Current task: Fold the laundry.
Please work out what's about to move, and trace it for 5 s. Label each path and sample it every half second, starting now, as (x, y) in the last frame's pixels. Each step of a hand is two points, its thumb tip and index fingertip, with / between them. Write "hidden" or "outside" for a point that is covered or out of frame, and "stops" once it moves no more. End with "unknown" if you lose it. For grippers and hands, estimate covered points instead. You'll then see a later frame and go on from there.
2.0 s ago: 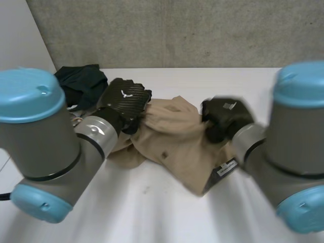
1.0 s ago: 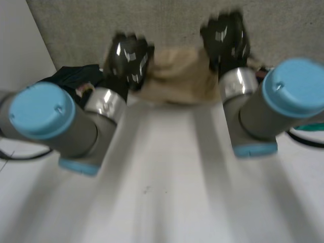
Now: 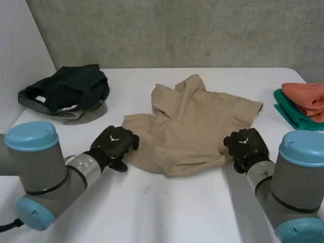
tan shorts: (190, 129) (179, 107) (181, 123) (185, 67) (182, 106) (180, 120) (181, 120) (179, 140) (184, 135) (181, 66) (180, 124)
left robot hand: (125, 168)/(136, 147) (107, 114)/(115, 93) (110, 101)/(118, 83) (113, 41)/(118, 25) (131, 143)/(143, 115) (119, 151)/(133, 114) (117, 157)/(128, 132) (104, 189)/(118, 169) (118, 123)/(127, 103) (119, 78)/(127, 50) (123, 175)/(136, 152)
right robot hand: (236, 166)/(226, 145) (253, 118)/(241, 94) (252, 102)/(239, 81) (241, 40)/(236, 21) (223, 123)/(213, 104) (226, 157)/(213, 137) (233, 150)/(219, 131) (247, 166)/(227, 147) (250, 125)/(236, 109) (242, 67)/(232, 44) (237, 147)/(223, 132)

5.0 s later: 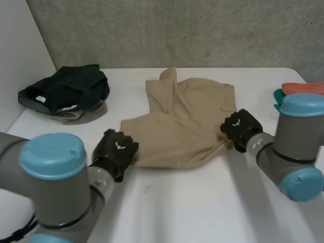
tan shorts: (180, 124) (175, 170) (175, 170) (175, 170) (175, 170) (174, 170) (173, 170) (171, 170) (172, 167) (172, 164) (173, 166)
left robot hand: (123, 175)/(136, 152) (123, 181)/(149, 138) (152, 133)/(170, 115) (134, 136)/(148, 116) (147, 133)/(162, 114) (135, 132)/(151, 109) (126, 136)/(138, 116) (117, 139)/(124, 123) (112, 164)/(123, 135) (108, 195)/(125, 149) (116, 236)/(133, 205)
right robot hand: (237, 147)/(223, 132) (255, 197)/(234, 179) (249, 201)/(229, 181) (249, 201)/(230, 181) (250, 202)/(230, 182) (250, 202)/(230, 182) (250, 203)/(230, 182) (250, 203)/(230, 183) (246, 193)/(230, 174) (241, 181)/(229, 162) (251, 187)/(237, 168)

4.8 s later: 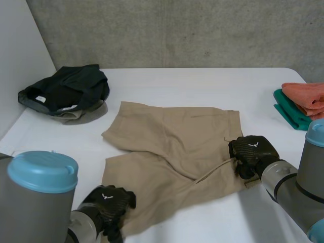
tan shorts: (172, 162) (175, 173) (190, 127) (191, 133) (192, 140) (179, 137) (177, 142) (172, 143) (169, 143) (167, 143) (177, 127)
left robot hand: (118, 242)/(133, 206) (111, 228)/(132, 205) (136, 98)/(142, 81) (128, 116)/(135, 85) (120, 134)/(128, 89) (105, 125)/(110, 75) (165, 132)/(178, 88) (153, 155)/(163, 118) (153, 127)/(175, 81) (160, 125)/(189, 75) (160, 126)/(189, 74)
right robot hand: (241, 174)/(232, 155) (266, 208)/(244, 187) (238, 111)/(230, 90) (244, 116)/(235, 96) (250, 122)/(240, 102) (163, 158)/(129, 127) (205, 143)/(190, 101) (203, 153)/(191, 117) (205, 147)/(188, 103) (189, 161)/(173, 121) (192, 134)/(181, 103)

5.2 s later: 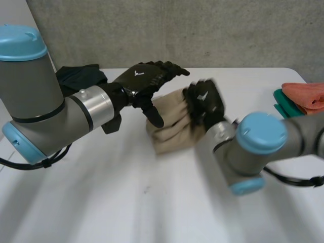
tan shorts: (181, 120) (257, 68) (303, 88) (306, 91) stops
dark navy shorts: (67, 90) (67, 90) (67, 90) (67, 90) (67, 90) (69, 90) (135, 115) (164, 126) (168, 128) (176, 128) (183, 132)
left robot hand: (160, 125)/(188, 74) (160, 110)/(186, 55) (168, 122)/(197, 66) (177, 119)/(210, 60) (89, 69)/(103, 17) (69, 86)/(76, 60) (153, 94)/(159, 75) (166, 97)/(173, 79) (138, 102)/(145, 84) (115, 112)/(125, 93) (141, 140)/(151, 105)
right robot hand: (194, 121)/(185, 94) (263, 55)/(255, 29) outside outside outside (243, 167)/(218, 124) (264, 151)/(248, 104) (260, 133)/(249, 92) (243, 116)/(235, 86) (232, 90)/(226, 69) (244, 89)/(235, 50)

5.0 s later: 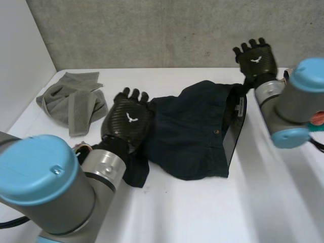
dark navy shorts: (183, 133) (183, 133) (182, 130) (178, 110) (173, 109) (167, 108) (174, 163) (182, 142) (182, 133) stops
left robot hand: (143, 142)/(153, 106) (117, 173)/(120, 140) (120, 164)/(127, 149) (73, 91)/(84, 70) (96, 111)/(106, 90) (119, 132)/(129, 110) (105, 213)/(121, 193) (124, 128)/(132, 111) (134, 109)/(140, 82) (139, 119)/(146, 76) (116, 115)/(127, 66)
right robot hand: (245, 90)/(235, 49) (229, 184)/(218, 140) (226, 162)/(215, 141) (277, 80)/(261, 56) (253, 99)/(239, 77) (228, 118)/(216, 98) (254, 191)/(236, 169) (240, 134)/(229, 117) (244, 131)/(235, 112) (256, 151)/(248, 128) (259, 151)/(245, 120)

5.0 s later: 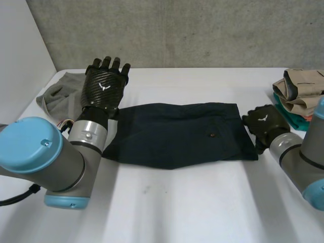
tan shorts: (306, 92) (306, 92) (306, 92) (306, 92) (306, 92) (306, 92) (306, 92) (306, 92) (306, 92) (302, 104) (306, 102)
dark navy shorts: (180, 135) (186, 138) (182, 135) (177, 149) (178, 151) (177, 149) (174, 148) (172, 137) (291, 26) (311, 87) (319, 87)
left robot hand: (116, 115)/(127, 66) (122, 125)/(130, 72) (114, 123)/(122, 68) (158, 112)/(169, 58) (153, 162)/(162, 136) (162, 132)/(181, 95) (182, 124)/(218, 76) (178, 121)/(210, 73) (176, 96)/(209, 39) (185, 115)/(219, 62) (192, 111)/(230, 54)
right robot hand: (259, 151)/(245, 120) (257, 150)/(249, 132) (170, 163)/(153, 143) (205, 132)/(192, 79) (205, 158)/(191, 125) (211, 155)/(191, 115) (196, 175)/(180, 131) (193, 142)/(183, 118) outside outside outside

